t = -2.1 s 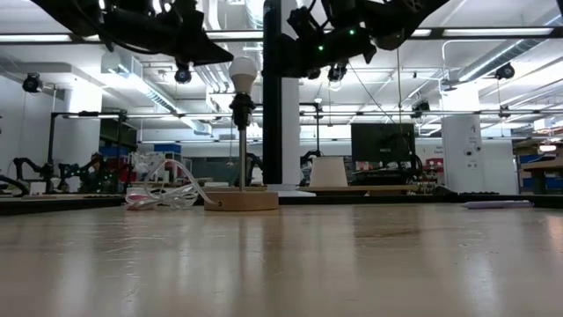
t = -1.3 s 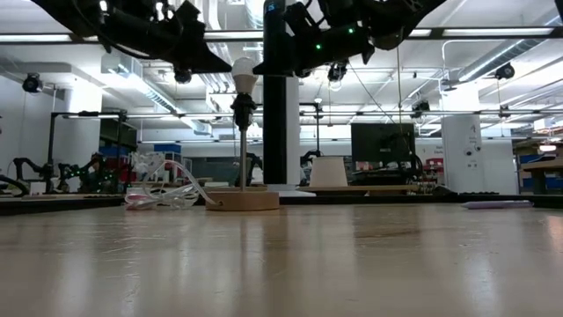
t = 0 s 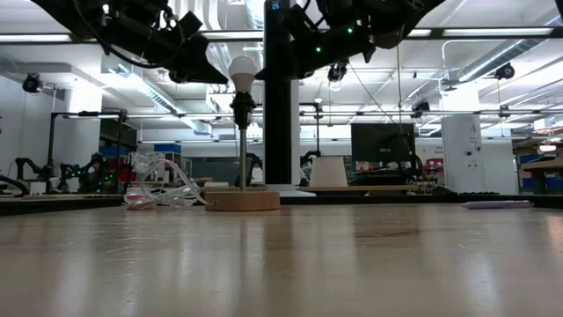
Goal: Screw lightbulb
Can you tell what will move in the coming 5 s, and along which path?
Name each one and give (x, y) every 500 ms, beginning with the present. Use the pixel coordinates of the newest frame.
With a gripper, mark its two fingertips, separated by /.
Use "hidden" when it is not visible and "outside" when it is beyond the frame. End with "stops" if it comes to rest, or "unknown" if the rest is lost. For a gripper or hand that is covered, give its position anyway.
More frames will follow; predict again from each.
robot's left gripper: (226, 82)/(226, 82) (227, 71)/(227, 71) (227, 78)/(227, 78) (224, 73)/(224, 73) (230, 73)/(230, 73) (228, 79)/(228, 79) (225, 67)/(225, 67) (228, 75)/(228, 75) (225, 71)/(225, 71) (229, 75)/(229, 75) (222, 72)/(222, 72)

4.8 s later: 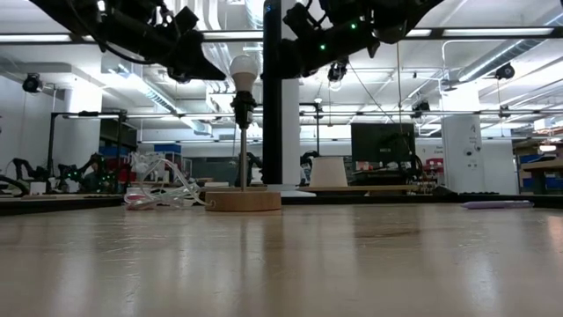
robot's left gripper: (224, 78)/(224, 78) (228, 73)/(228, 73) (229, 76)/(229, 76) (227, 67)/(227, 67) (229, 73)/(229, 73) (223, 69)/(223, 69) (227, 77)/(227, 77) (229, 66)/(229, 66) (226, 71)/(226, 71) (232, 73)/(232, 73) (230, 78)/(230, 78)

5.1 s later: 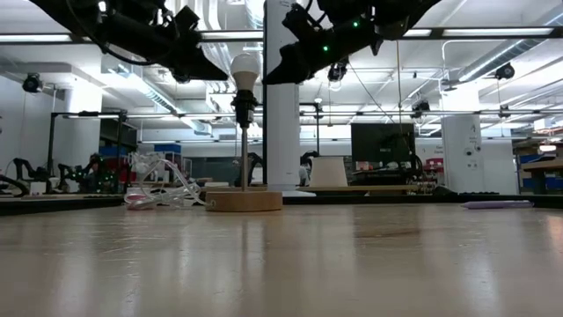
white light bulb: (245, 72) (246, 73) (249, 75) (249, 75) (251, 77) (251, 77) (251, 77) (251, 77) (252, 78) stops
robot's left gripper: (227, 79)/(227, 79) (232, 69)/(232, 69) (233, 76)/(233, 76) (230, 72)/(230, 72) (236, 75)/(236, 75) (234, 81)/(234, 81) (230, 80)/(230, 80) (238, 77)/(238, 77) (239, 76)/(239, 76) (232, 80)/(232, 80) (242, 82)/(242, 82)
robot's right gripper: (264, 80)/(264, 80) (261, 71)/(261, 71) (257, 68)/(257, 68) (270, 82)/(270, 82) (264, 74)/(264, 74) (264, 78)/(264, 78) (262, 71)/(262, 71) (261, 69)/(261, 69) (265, 72)/(265, 72) (272, 86)/(272, 86) (266, 72)/(266, 72)

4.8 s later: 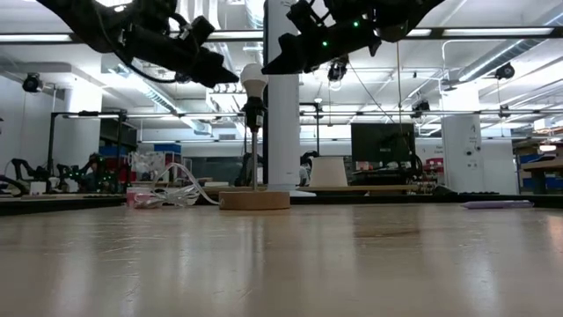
white light bulb: (254, 80) (256, 82) (258, 83) (258, 83) (258, 83) (260, 82) (264, 79) (269, 76) stops
lamp with round wooden base: (254, 166) (257, 167) (258, 167) (258, 167) (258, 167) (260, 167) (265, 166) (270, 165) stops
robot's left gripper: (238, 78)/(238, 78) (243, 79)/(243, 79) (240, 69)/(240, 69) (233, 104)/(233, 104) (238, 126)/(238, 126) (256, 163)/(256, 163) (265, 159)/(265, 159) (244, 102)/(244, 102) (253, 80)/(253, 80) (260, 77)/(260, 77) (264, 75)/(264, 75)
robot's right gripper: (265, 70)/(265, 70) (268, 75)/(268, 75) (269, 80)/(269, 80) (277, 89)/(277, 89) (280, 95)/(280, 95) (297, 120)/(297, 120) (295, 130)/(295, 130) (295, 79)/(295, 79) (282, 54)/(282, 54) (276, 77)/(276, 77) (279, 66)/(279, 66)

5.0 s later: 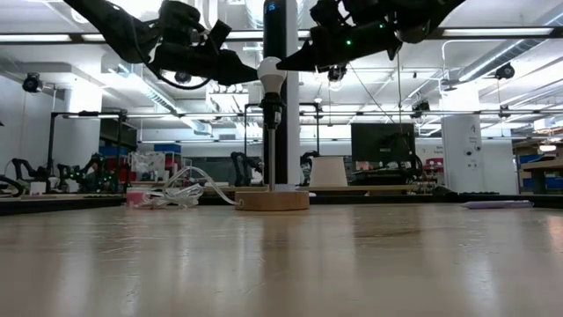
robot's left gripper: (264, 75)/(264, 75) (266, 72)/(266, 72) (264, 74)/(264, 74) (263, 74)/(263, 74) (256, 73)/(256, 73) (255, 70)/(255, 70) (262, 73)/(262, 73) (253, 72)/(253, 72) (261, 73)/(261, 73) (259, 74)/(259, 74) (250, 72)/(250, 72)
robot's right gripper: (279, 66)/(279, 66) (281, 71)/(281, 71) (281, 72)/(281, 72) (284, 77)/(284, 77) (292, 87)/(292, 87) (287, 71)/(287, 71) (285, 68)/(285, 68) (290, 74)/(290, 74) (283, 60)/(283, 60) (289, 70)/(289, 70) (296, 64)/(296, 64)

